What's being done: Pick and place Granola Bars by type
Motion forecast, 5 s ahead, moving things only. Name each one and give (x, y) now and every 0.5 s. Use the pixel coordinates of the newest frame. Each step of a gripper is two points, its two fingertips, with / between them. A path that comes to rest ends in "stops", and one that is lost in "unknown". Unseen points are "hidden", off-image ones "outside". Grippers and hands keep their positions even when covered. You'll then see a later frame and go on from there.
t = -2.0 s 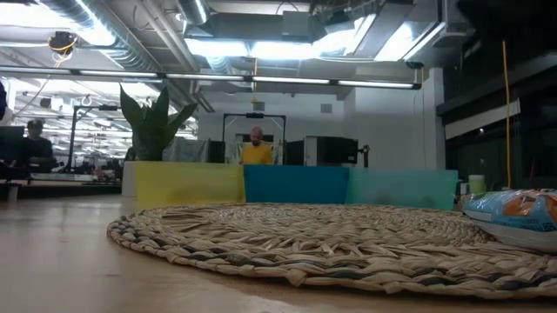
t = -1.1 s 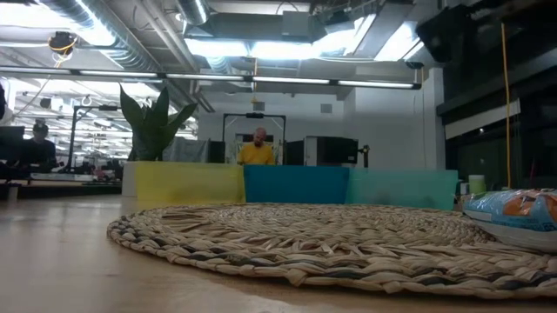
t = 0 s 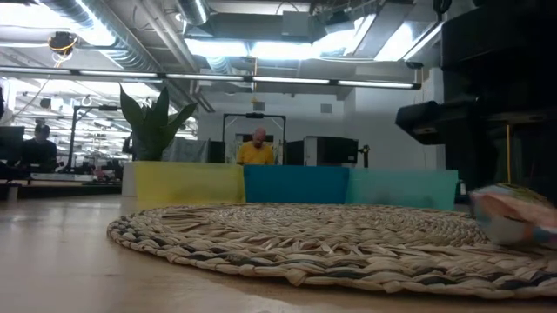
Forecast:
blue and orange wrapped granola bar: (517, 216) (470, 158) (414, 31) hidden hidden hidden hidden hidden hidden hidden hidden
robot's right gripper: (526, 229)/(473, 221) (476, 190)/(474, 190) (417, 48)/(416, 49) outside outside outside outside outside outside outside outside

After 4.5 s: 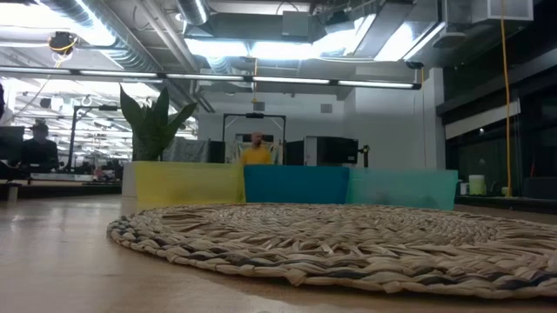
blue and orange wrapped granola bar: hidden hidden hidden hidden hidden hidden hidden (277, 21) (250, 96) (233, 160) hidden
robot's left gripper: outside outside outside outside outside outside outside (278, 17)/(278, 17) (254, 93)/(254, 93) (240, 155)/(240, 155) (222, 175)/(222, 175)
robot's right gripper: outside outside outside outside outside (449, 55)/(448, 56) (454, 71)/(452, 72) stops

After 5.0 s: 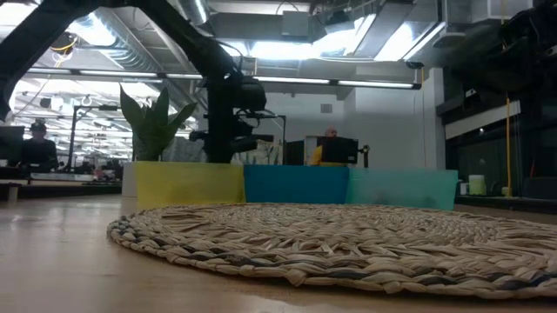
robot's left gripper: (222, 175)/(222, 175) (210, 177)/(215, 179) (233, 114)/(240, 113) outside outside outside (144, 22)/(134, 3) (152, 83)/(145, 72) (152, 88)/(145, 80) stops

